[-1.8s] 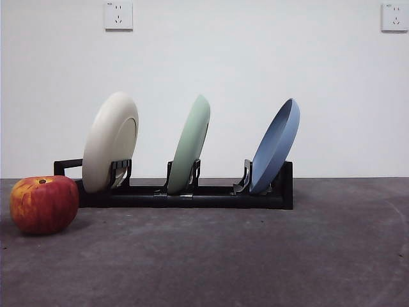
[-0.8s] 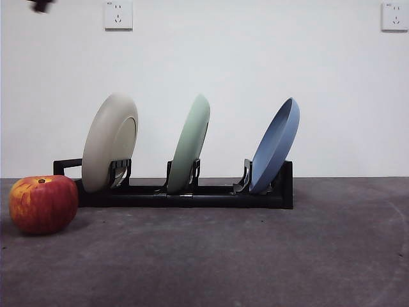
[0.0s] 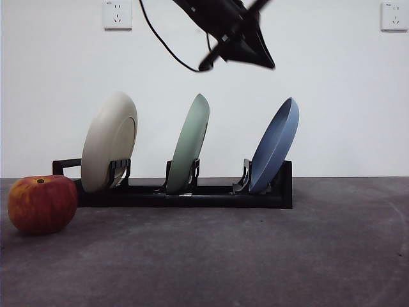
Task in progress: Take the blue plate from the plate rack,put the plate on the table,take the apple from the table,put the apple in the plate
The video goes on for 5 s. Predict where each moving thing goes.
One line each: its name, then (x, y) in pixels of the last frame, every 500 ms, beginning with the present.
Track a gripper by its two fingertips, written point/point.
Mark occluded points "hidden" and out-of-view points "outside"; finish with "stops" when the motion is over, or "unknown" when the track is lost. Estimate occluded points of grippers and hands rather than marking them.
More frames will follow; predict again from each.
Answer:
blue plate: (275, 146) (275, 146) (275, 146) (272, 143) (261, 50) (236, 9) (215, 50) (184, 160) (164, 231) (166, 237) (166, 240)
left gripper: (272, 68)/(275, 67) (278, 109)/(308, 96) (288, 117)/(301, 118) (285, 112)/(297, 115) (279, 30)/(291, 34) outside (245, 55)/(250, 63) (217, 155)/(221, 166) (199, 244)/(205, 259) (180, 157)/(198, 160) (152, 52)/(183, 38)

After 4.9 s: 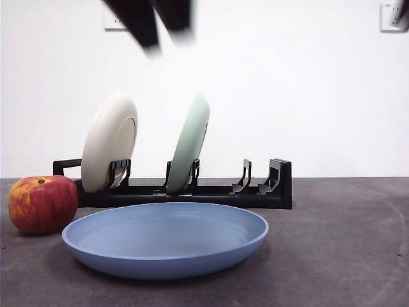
red apple: (44, 205) (44, 205) (44, 205) (44, 205) (44, 205) (57, 182) (88, 134) (119, 96) (149, 123) (176, 181) (185, 201)
right gripper: outside (176, 71)/(210, 95) (41, 80)/(126, 118) (6, 131)/(88, 156) (1, 195)/(81, 204) (19, 195)/(91, 194) (56, 147)/(118, 144) (88, 110)/(149, 108) (115, 139)/(180, 134) (138, 200)/(210, 191) (146, 219)/(219, 208)

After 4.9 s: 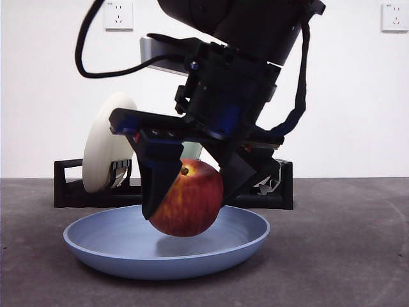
red apple: (185, 198) (183, 212) (186, 216) stops
right gripper: (146, 219)/(219, 207) (147, 215)/(221, 207) (262, 88)/(307, 91) outside outside outside outside outside outside outside outside

